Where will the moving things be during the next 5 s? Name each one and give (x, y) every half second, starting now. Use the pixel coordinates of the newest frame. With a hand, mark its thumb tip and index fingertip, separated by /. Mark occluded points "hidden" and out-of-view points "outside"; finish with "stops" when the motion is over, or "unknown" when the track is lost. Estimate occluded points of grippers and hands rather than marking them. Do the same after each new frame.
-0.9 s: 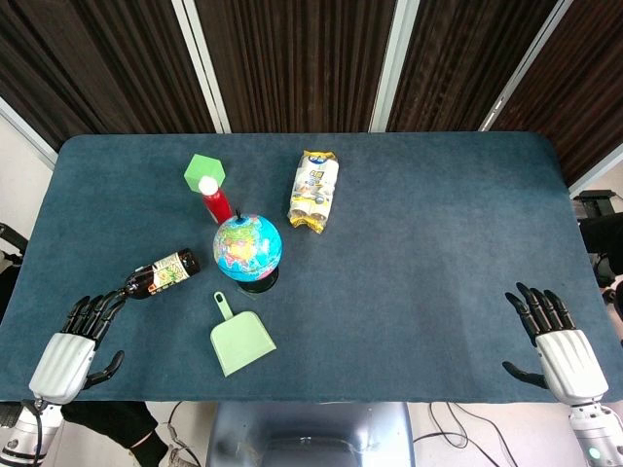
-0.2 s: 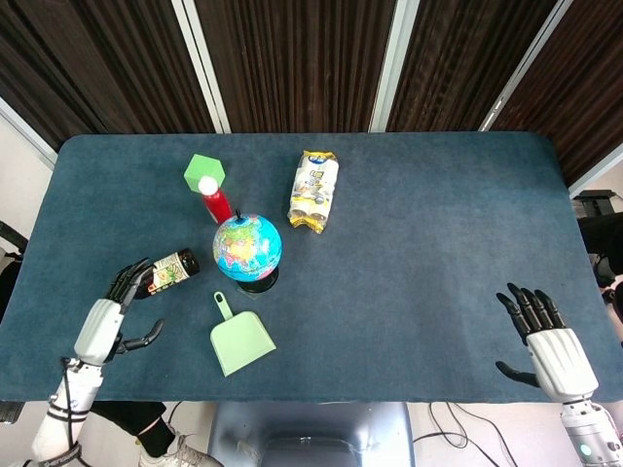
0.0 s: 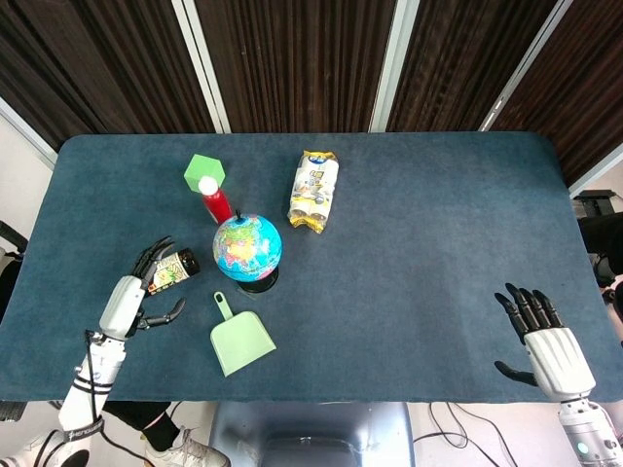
left hand: (183, 300)/(173, 244) (221, 277)/(209, 218) (235, 266)/(218, 209) (235, 257)/(218, 204) (225, 255)/(206, 202) (219, 251)/(200, 200) (213, 243)/(192, 193) (212, 245)/(190, 190) (238, 248)/(221, 193) (238, 245)/(220, 192) (232, 242)/(216, 193)
right hand: (495, 363)/(495, 294) (497, 361)/(497, 291) (504, 359)/(507, 289) (506, 358)/(511, 288) (506, 358)/(512, 287) (509, 356)/(515, 286) (511, 356)/(518, 286) stops

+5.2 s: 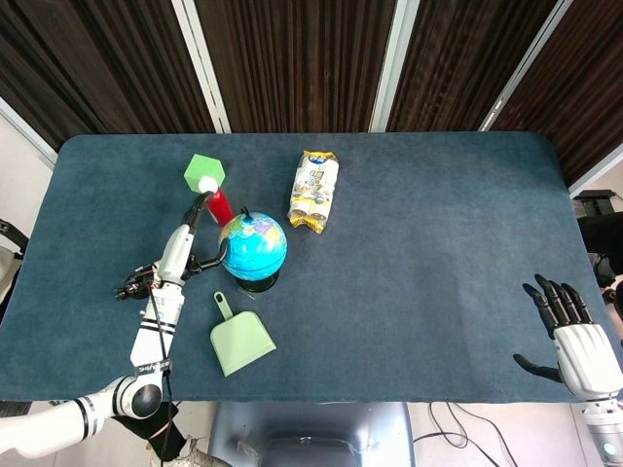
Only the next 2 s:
left hand: (226, 239)/(211, 194) (217, 235)/(202, 192) (213, 248)/(194, 197) (190, 302)/(187, 246) (140, 364)/(144, 313)
right hand: (514, 356)/(524, 284) (515, 355)/(525, 284) (513, 356)/(523, 285) (504, 363)/(507, 292) (494, 365)/(494, 296)

